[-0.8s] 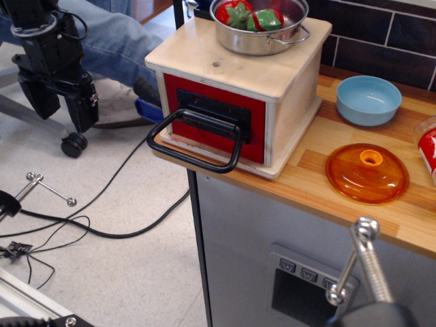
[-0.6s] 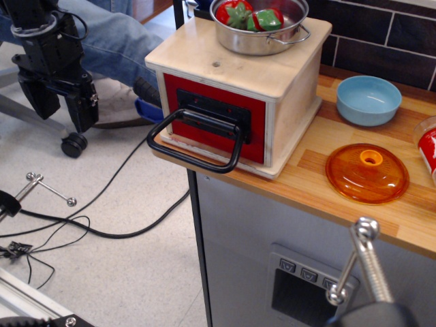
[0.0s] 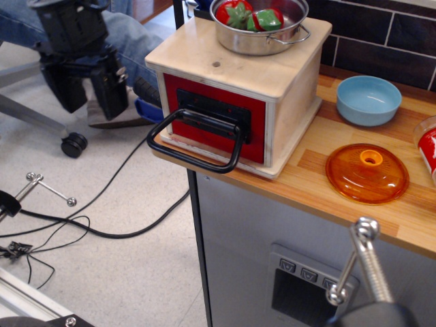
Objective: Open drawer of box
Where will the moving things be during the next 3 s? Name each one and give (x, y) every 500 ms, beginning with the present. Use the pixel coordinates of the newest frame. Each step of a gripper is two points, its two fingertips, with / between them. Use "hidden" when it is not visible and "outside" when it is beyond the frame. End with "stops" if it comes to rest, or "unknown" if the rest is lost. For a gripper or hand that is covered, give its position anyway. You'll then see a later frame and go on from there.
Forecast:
red-fronted wooden drawer with black handle: (212, 121) (212, 121) (212, 121) (212, 121) (212, 121) (207, 127) (198, 140)
black robot gripper: (74, 112)/(113, 119) (130, 116)/(176, 124) (163, 132)/(210, 143) (167, 143)/(214, 155) (172, 154)/(219, 168) (165, 164)/(211, 179) (144, 182)/(190, 199)

